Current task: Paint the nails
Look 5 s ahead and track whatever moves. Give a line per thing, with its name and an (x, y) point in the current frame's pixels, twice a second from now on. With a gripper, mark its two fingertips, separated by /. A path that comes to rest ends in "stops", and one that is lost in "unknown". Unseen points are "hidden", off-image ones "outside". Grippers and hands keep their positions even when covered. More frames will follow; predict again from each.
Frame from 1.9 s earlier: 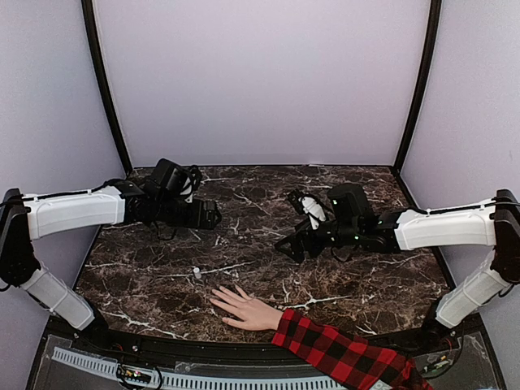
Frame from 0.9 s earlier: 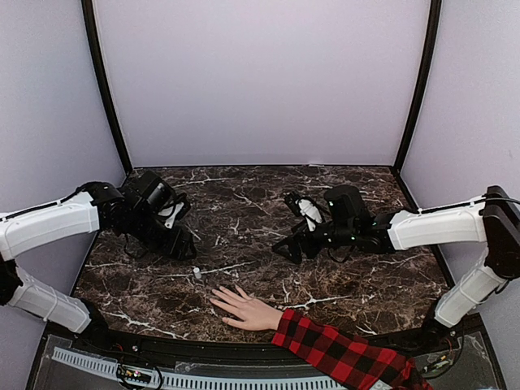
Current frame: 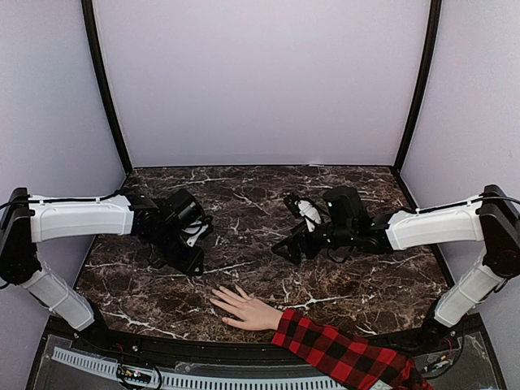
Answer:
nail polish bottle with white cap: (197, 277) (197, 277) (204, 262) (225, 240) (240, 239) (248, 238) (252, 238) (254, 239) (261, 241) (262, 243) (262, 249)
robot's left gripper: (192, 268)/(202, 273) (196, 271)/(200, 273) (202, 255)/(206, 257) (222, 230)/(226, 231) (236, 233)/(239, 234) (245, 230)/(248, 231) (247, 232)/(251, 233) (239, 225)/(252, 230) (242, 211)/(244, 229) (255, 225)/(249, 241) (261, 237)/(259, 243)
robot's right gripper: (274, 249)/(293, 232) (272, 250)/(291, 233) (273, 246)/(292, 227) (268, 249)/(282, 224) (255, 259)/(265, 235) (254, 257)/(261, 238) (256, 247)/(259, 240) (256, 249)/(259, 241) (264, 250)/(265, 242) (263, 259)/(261, 252) (264, 267)/(262, 261)

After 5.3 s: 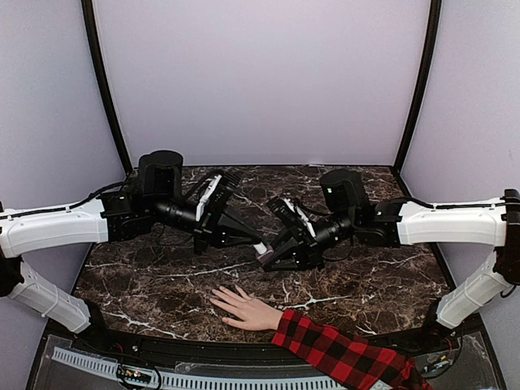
nail polish bottle with white cap: (262, 252) (263, 247) (262, 245) (260, 244) (260, 244) (262, 229) (266, 212) (263, 213) (258, 223) (258, 236) (257, 234)
robot's left gripper: (261, 239)/(260, 239) (261, 230)/(257, 244) (261, 229)/(258, 244) (263, 231)/(260, 243) (261, 238)/(260, 245) (262, 223)/(263, 228) (265, 206)/(268, 208) (259, 202)/(269, 207) (257, 201)/(260, 216) (260, 217)/(257, 228) (261, 220)/(259, 225)
robot's right gripper: (264, 267)/(262, 261) (265, 263)/(262, 257) (264, 264)/(262, 257) (262, 262)/(259, 256) (261, 262)/(259, 255) (260, 243)/(260, 237) (264, 224)/(268, 218) (262, 222)/(266, 217) (255, 237)/(256, 231) (256, 251)/(254, 244) (256, 250)/(254, 243)

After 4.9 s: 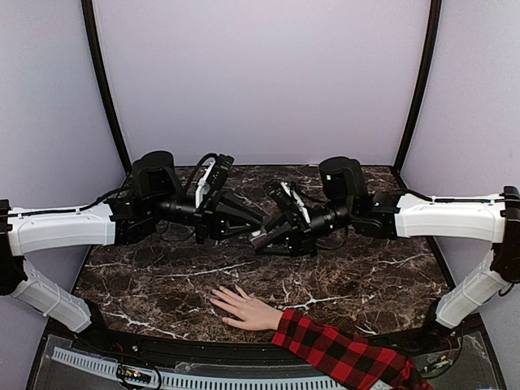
nail polish bottle with white cap: (258, 236) (256, 227) (256, 223) (254, 225) (254, 225) (255, 226) (255, 232) (253, 241) (252, 243) (251, 242) (252, 236)
robot's left gripper: (261, 220)/(259, 225) (260, 211)/(260, 216) (259, 208)/(260, 213) (258, 209)/(259, 214) (258, 209)/(258, 214) (258, 209)/(259, 216) (247, 204)/(244, 224) (254, 222)/(248, 236) (252, 226)/(249, 237) (252, 228)/(249, 237) (253, 218)/(252, 224)
robot's right gripper: (256, 251)/(254, 244) (254, 240)/(254, 234) (252, 238)/(253, 225) (252, 237)/(253, 223) (253, 238)/(253, 227) (253, 237)/(253, 231) (256, 249)/(254, 243) (252, 259)/(250, 253) (253, 259)/(250, 253) (252, 258)/(249, 252) (251, 247)/(250, 241)

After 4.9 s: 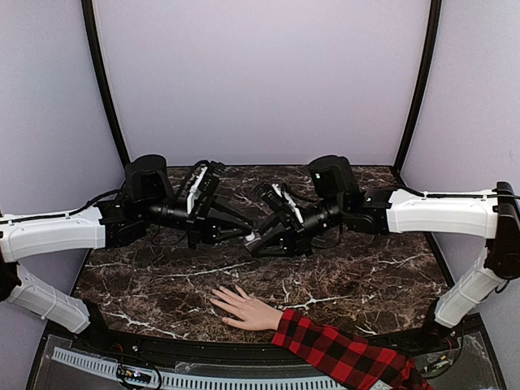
nail polish bottle with white cap: (252, 240) (253, 210) (251, 202) (252, 200) (258, 206) (254, 221) (255, 228) (255, 229) (255, 225) (255, 207) (256, 191)
robot's left gripper: (252, 224)/(251, 229) (253, 196)/(255, 199) (246, 185)/(250, 186) (243, 184)/(248, 185) (226, 175)/(237, 183) (242, 201)/(240, 218) (257, 221)/(251, 235) (261, 223)/(255, 236) (260, 222)/(258, 228) (260, 198)/(261, 203) (259, 183)/(262, 185)
robot's right gripper: (251, 253)/(249, 247) (251, 222)/(253, 217) (248, 209)/(253, 204) (247, 207)/(252, 203) (255, 219)/(259, 214) (253, 239)/(252, 232) (255, 245)/(252, 238) (255, 248)/(251, 242) (254, 247)/(250, 241) (253, 221)/(254, 214) (254, 201)/(258, 196)

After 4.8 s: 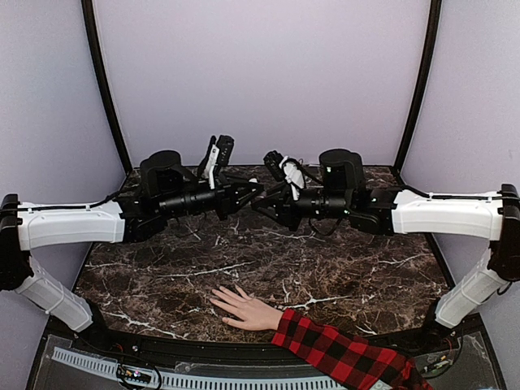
nail polish bottle with white cap: (256, 193) (256, 187) (255, 189) (251, 197) (249, 212) (247, 218) (245, 223) (246, 215) (247, 195) (251, 188) (254, 187)
robot's left gripper: (259, 185)/(262, 188) (257, 179)/(261, 179) (251, 179)/(264, 182) (238, 169)/(249, 179) (243, 190)/(240, 212) (251, 210)/(243, 226) (250, 215)/(246, 223) (251, 208)/(249, 213) (250, 183)/(252, 186) (252, 174)/(256, 176) (252, 174)/(257, 174)
robot's right gripper: (254, 204)/(258, 199) (253, 196)/(259, 192) (253, 198)/(259, 194) (250, 208)/(253, 203) (248, 233)/(246, 226) (248, 236)/(244, 230) (246, 243)/(242, 237) (244, 236)/(242, 230) (243, 209)/(245, 203) (248, 196)/(253, 191) (252, 195)/(257, 191)

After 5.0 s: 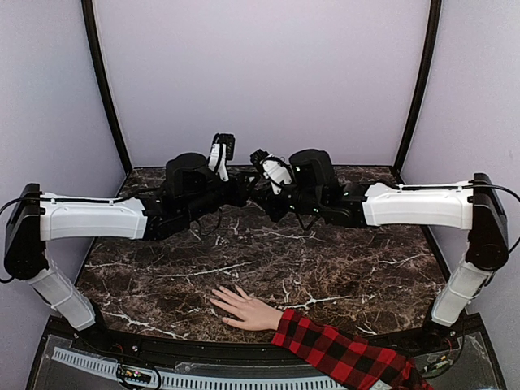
nail polish bottle with white cap: (254, 187) (254, 184) (253, 186) (249, 211) (249, 214) (249, 217) (249, 202) (250, 191) (253, 184) (253, 184) (254, 196)
robot's left gripper: (252, 174)/(257, 175) (240, 166)/(253, 168) (219, 157)/(238, 164) (241, 176)/(241, 196) (249, 194)/(243, 209) (249, 202)/(247, 208) (250, 189)/(250, 193) (248, 177)/(250, 180) (250, 170)/(254, 171) (248, 169)/(256, 170) (228, 158)/(242, 169)
robot's right gripper: (252, 195)/(258, 191) (250, 193)/(255, 188) (251, 198)/(255, 193) (247, 226)/(246, 220) (250, 232)/(246, 225) (249, 235)/(246, 229) (247, 220)/(246, 214) (247, 204)/(250, 199) (251, 194)/(256, 190) (251, 194)/(256, 190) (253, 210)/(255, 205)

